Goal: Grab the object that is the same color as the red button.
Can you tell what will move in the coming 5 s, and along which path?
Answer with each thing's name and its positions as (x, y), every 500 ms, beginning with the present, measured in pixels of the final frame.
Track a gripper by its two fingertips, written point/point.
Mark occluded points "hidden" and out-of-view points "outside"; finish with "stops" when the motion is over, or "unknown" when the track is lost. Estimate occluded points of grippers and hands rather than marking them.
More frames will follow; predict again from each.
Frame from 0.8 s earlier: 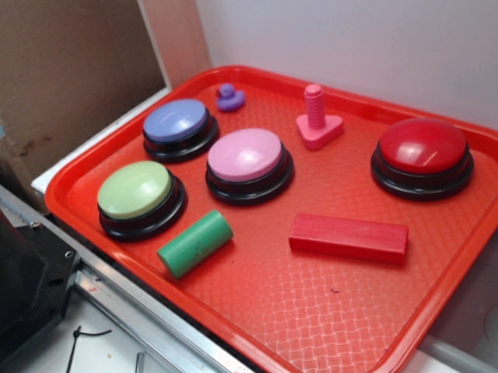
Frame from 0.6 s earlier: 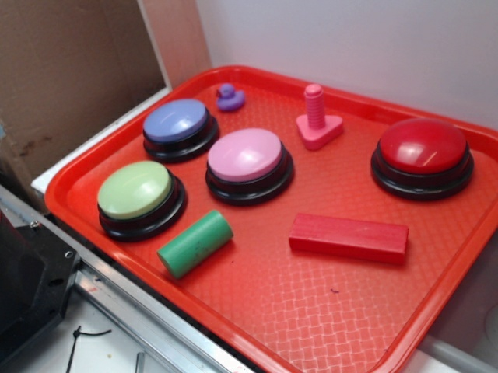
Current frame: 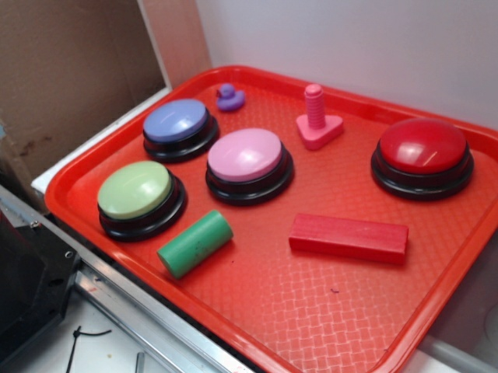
red rectangular wooden block: (349, 238) (349, 238) (349, 238) (349, 238) (349, 238) (349, 238) (349, 238) (349, 239) (309, 198) (259, 147) (230, 116)
black robot gripper: outside outside (246, 84)/(216, 39) (258, 124)/(230, 75) (272, 151)/(252, 99) (295, 221)/(287, 161) (309, 266)/(308, 202) (311, 274)/(310, 214) (283, 238)/(262, 186) (248, 191)/(201, 148) (227, 163)/(165, 126)

